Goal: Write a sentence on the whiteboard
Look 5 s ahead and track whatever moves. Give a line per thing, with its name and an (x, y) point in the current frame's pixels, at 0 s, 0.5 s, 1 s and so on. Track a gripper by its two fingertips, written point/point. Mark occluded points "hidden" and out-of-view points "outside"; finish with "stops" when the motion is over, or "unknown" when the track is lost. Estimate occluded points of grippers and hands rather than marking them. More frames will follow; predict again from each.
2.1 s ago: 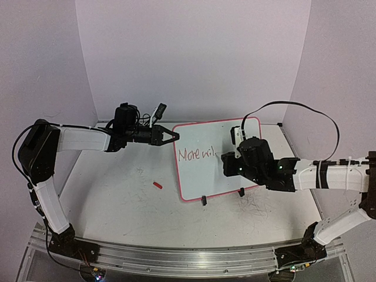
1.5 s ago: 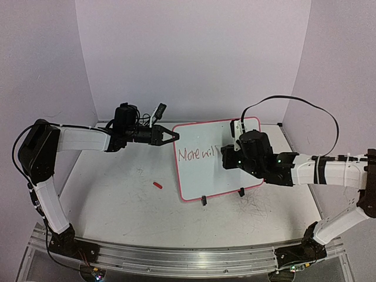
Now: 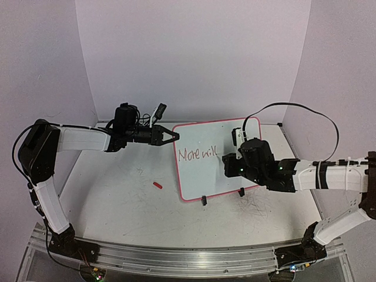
red whiteboard marker: (223, 160) (227, 150) (237, 146) (235, 148) (234, 149) (232, 150) (233, 153) (233, 150) (233, 150) (234, 150) (232, 153)
robot's right gripper: (224, 158)/(226, 158) (229, 149)/(230, 149) (238, 146)/(239, 146) (237, 146)/(238, 146) (233, 150)/(235, 150) (233, 150)/(235, 150) (234, 152)/(235, 152) (234, 151)/(235, 150) (235, 150)/(236, 149) (235, 149)/(237, 149) (232, 154)/(233, 154)

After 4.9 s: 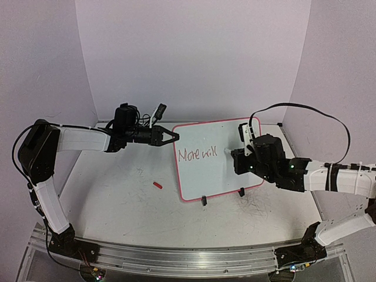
robot's right gripper: (233, 153)/(234, 152) (230, 152)/(231, 152) (229, 151)/(231, 151) (230, 153)/(231, 153) (231, 162)/(232, 161) (228, 152)/(229, 152) (229, 153)/(230, 152) (231, 151)/(233, 151) (232, 153)/(233, 153) (230, 155)/(231, 155) (237, 150)/(238, 150)

